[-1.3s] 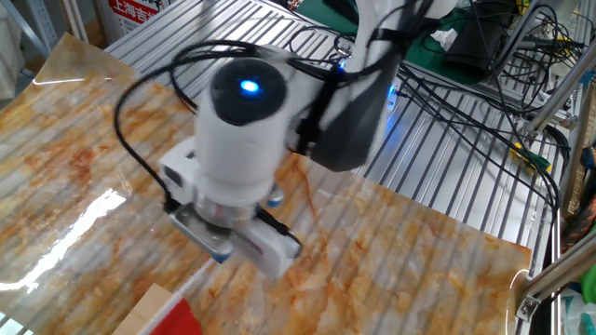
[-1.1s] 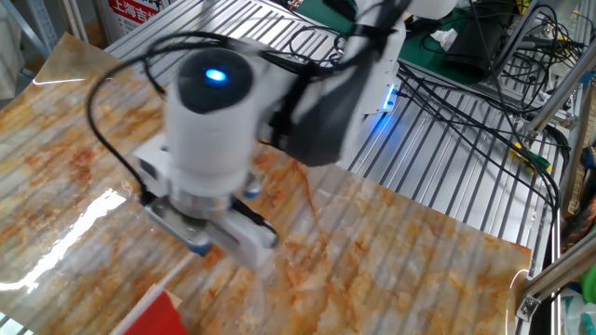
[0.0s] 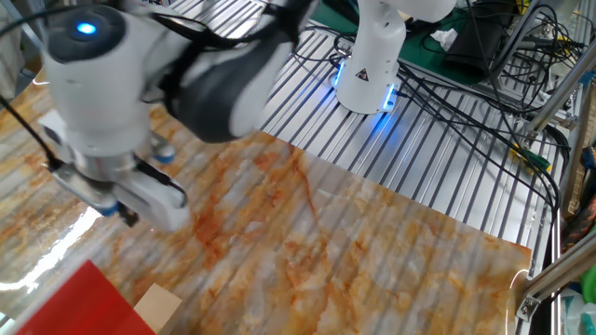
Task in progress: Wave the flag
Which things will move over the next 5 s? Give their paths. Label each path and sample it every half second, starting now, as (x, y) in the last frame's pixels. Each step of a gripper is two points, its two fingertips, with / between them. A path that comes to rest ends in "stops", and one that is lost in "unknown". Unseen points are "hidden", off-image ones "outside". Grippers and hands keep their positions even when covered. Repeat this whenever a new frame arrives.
red flag on white stick: (78, 299) (83, 299) (88, 300) (92, 301) (124, 302) (167, 308) (204, 316) (216, 319) (188, 312) (155, 298) (139, 290)
gripper: (129, 220)/(129, 220) (109, 215)/(109, 215) (127, 225)/(127, 226) (140, 229)/(141, 229) (175, 233)/(176, 233) (210, 239)/(210, 239) (250, 248)/(251, 248) (266, 257)/(267, 258) (242, 246)/(242, 246) (215, 227)/(216, 227) (199, 214)/(200, 214)

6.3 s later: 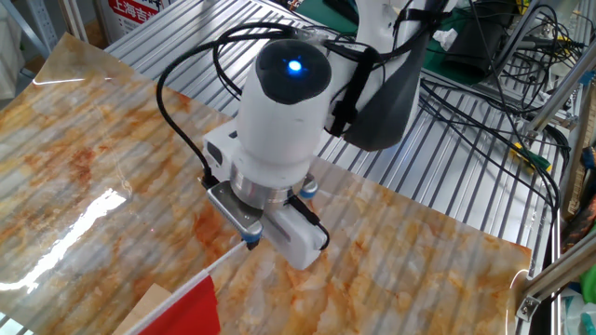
red flag on white stick: (184, 303) (189, 307) (170, 302) (134, 298) (134, 299) (151, 302) (172, 306) (182, 312) (173, 312) (150, 306) (131, 300)
gripper: (248, 243)/(249, 243) (249, 244)/(250, 245) (220, 233)/(220, 233) (188, 222)/(188, 222) (194, 227)/(194, 227) (218, 240)/(218, 240) (242, 251)/(242, 251) (257, 259)/(257, 260) (241, 253)/(242, 253) (204, 235)/(205, 235) (187, 228)/(187, 228)

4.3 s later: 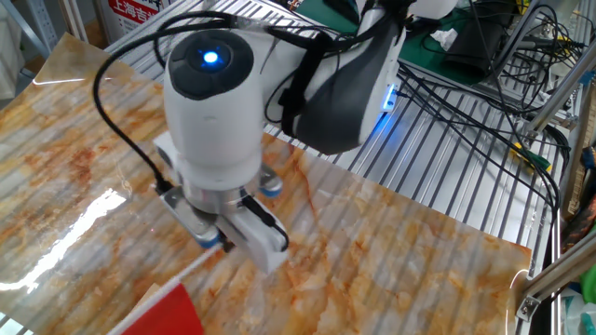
red flag on white stick: (162, 310) (135, 301) (123, 299) (109, 300) (89, 306) (100, 327) (111, 330) (118, 332) (139, 331) (149, 330) (149, 330)
gripper: (231, 248)/(231, 248) (198, 231)/(199, 232) (178, 224)/(178, 225) (160, 221)/(161, 221) (131, 227)/(132, 227) (149, 258)/(149, 259) (159, 275)/(160, 276) (165, 277)/(165, 277) (177, 280)/(177, 280) (184, 281)/(184, 281) (180, 277)/(180, 277)

